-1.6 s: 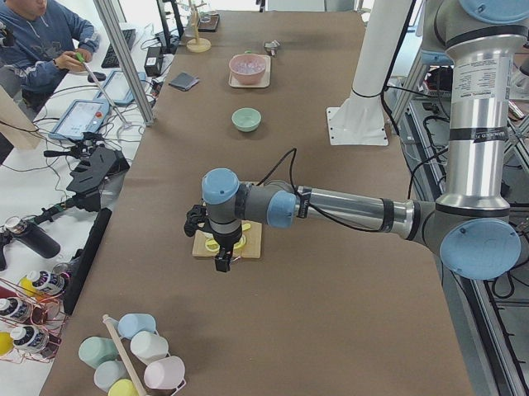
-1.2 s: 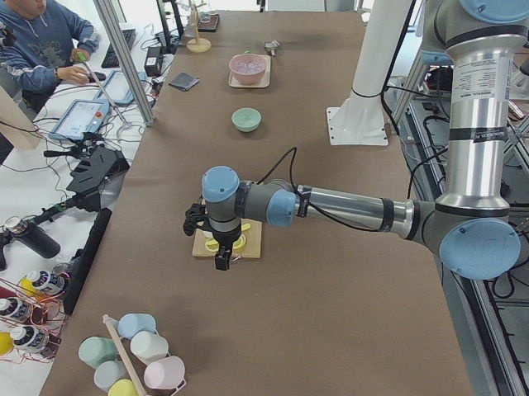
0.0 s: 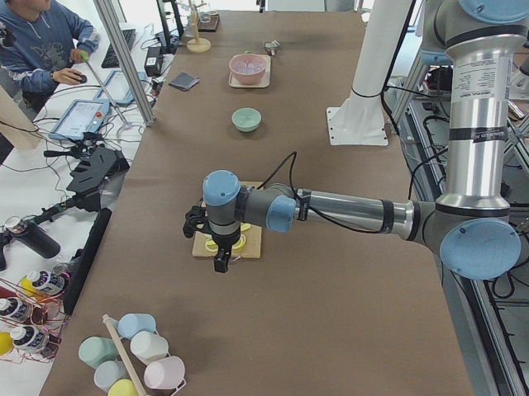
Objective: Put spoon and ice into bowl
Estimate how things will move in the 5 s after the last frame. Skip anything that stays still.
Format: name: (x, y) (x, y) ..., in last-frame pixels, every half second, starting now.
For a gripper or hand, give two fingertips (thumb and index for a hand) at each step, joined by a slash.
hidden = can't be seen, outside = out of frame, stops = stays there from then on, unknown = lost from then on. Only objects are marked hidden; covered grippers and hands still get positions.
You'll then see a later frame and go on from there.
hand on the right: (75, 52)/(79, 59) (101, 40)/(106, 45) (126, 27)/(132, 32) (126, 31)/(132, 35) stops
robot's left gripper: (225, 269)/(233, 243) (223, 267)/(232, 242) (223, 267)/(232, 241) (224, 268)/(233, 242) (224, 267)/(232, 242) (219, 256)/(229, 231) (218, 234)/(226, 210) (222, 204)/(224, 182) (229, 195)/(229, 177) (230, 197)/(229, 181) (230, 198)/(229, 186)
robot's right gripper: (262, 11)/(259, 5) (262, 13)/(259, 6) (262, 14)/(258, 7) (262, 14)/(258, 7) (263, 15)/(259, 8) (261, 15)/(258, 8) (260, 15)/(257, 9) (255, 16)/(253, 10) (250, 21)/(248, 16) stops

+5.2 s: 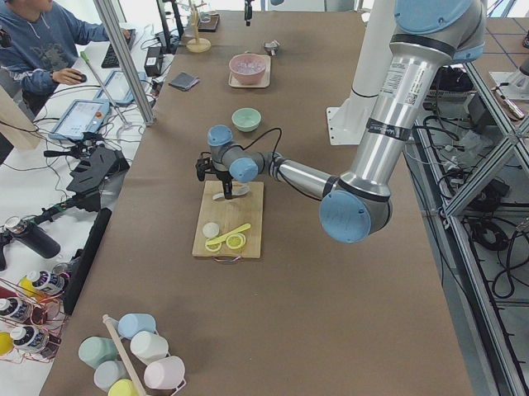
white spoon: (233, 192) (232, 176) (231, 159) (239, 135) (247, 111) (243, 116) (240, 120) stops
robot's left gripper: (230, 198)/(229, 187) (230, 194)/(230, 191) (228, 162)/(228, 158) (243, 122)/(243, 119) (246, 113)/(246, 110) (240, 113)/(240, 110) (236, 115)/(237, 108) (232, 119)/(234, 103) stops
robot's right gripper: (249, 25)/(247, 20) (249, 25)/(247, 20) (246, 28)/(244, 22) (246, 35)/(245, 30) (247, 43)/(245, 37) (248, 48)/(245, 42) (249, 52)/(247, 46) (252, 58)/(250, 52) (254, 63)/(253, 59) stops

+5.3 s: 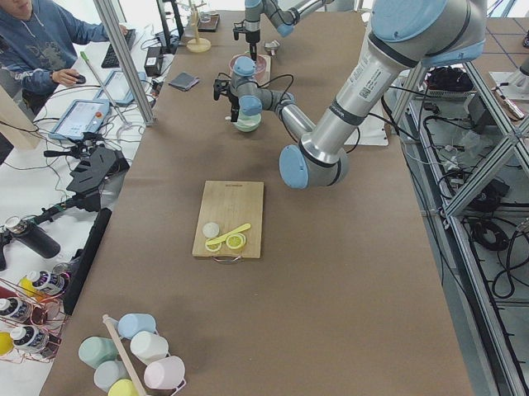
clear ice cube: hidden hidden hidden hidden (247, 69) (248, 78) (250, 87) (250, 96) (249, 106) (248, 116) (248, 121)
hand on the left: (76, 73)/(79, 79) (75, 73)/(79, 79) (52, 62)/(56, 67) outside outside outside outside outside outside outside outside
hand on the right: (122, 31)/(127, 34) (71, 35)/(76, 42) (60, 47)/(67, 53) outside outside outside outside (51, 57)/(60, 55) (58, 59)/(66, 57) (66, 60)/(73, 59) (70, 60)/(76, 60)
robot's left gripper: (233, 121)/(234, 105) (233, 121)/(234, 105) (233, 122)/(235, 106) (234, 124)/(235, 106) (228, 136)/(230, 117) (226, 145)/(229, 126) (226, 144)/(230, 126) (223, 153)/(227, 135) (218, 192)/(225, 172) (219, 237)/(228, 215) (227, 252)/(235, 228)
robot's right gripper: (254, 66)/(254, 62) (254, 66)/(254, 63) (253, 66)/(253, 64) (246, 64)/(246, 62) (245, 76)/(246, 75) (248, 102)/(248, 100) (250, 111)/(251, 107) (242, 89)/(244, 82) (237, 58)/(236, 49) (245, 31)/(242, 23) (254, 19)/(250, 11)

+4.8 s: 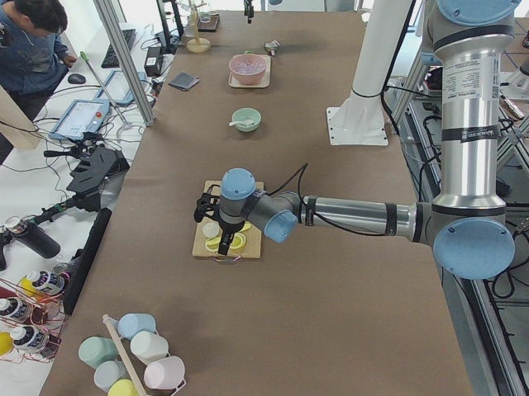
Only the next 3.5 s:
hand on the right: (69, 61)/(76, 60) (70, 60)/(77, 59) (70, 58)/(77, 58) (70, 57)/(77, 58) (65, 58)/(67, 61) (59, 58)/(57, 64) (61, 57)/(59, 64) (67, 54)/(70, 61)

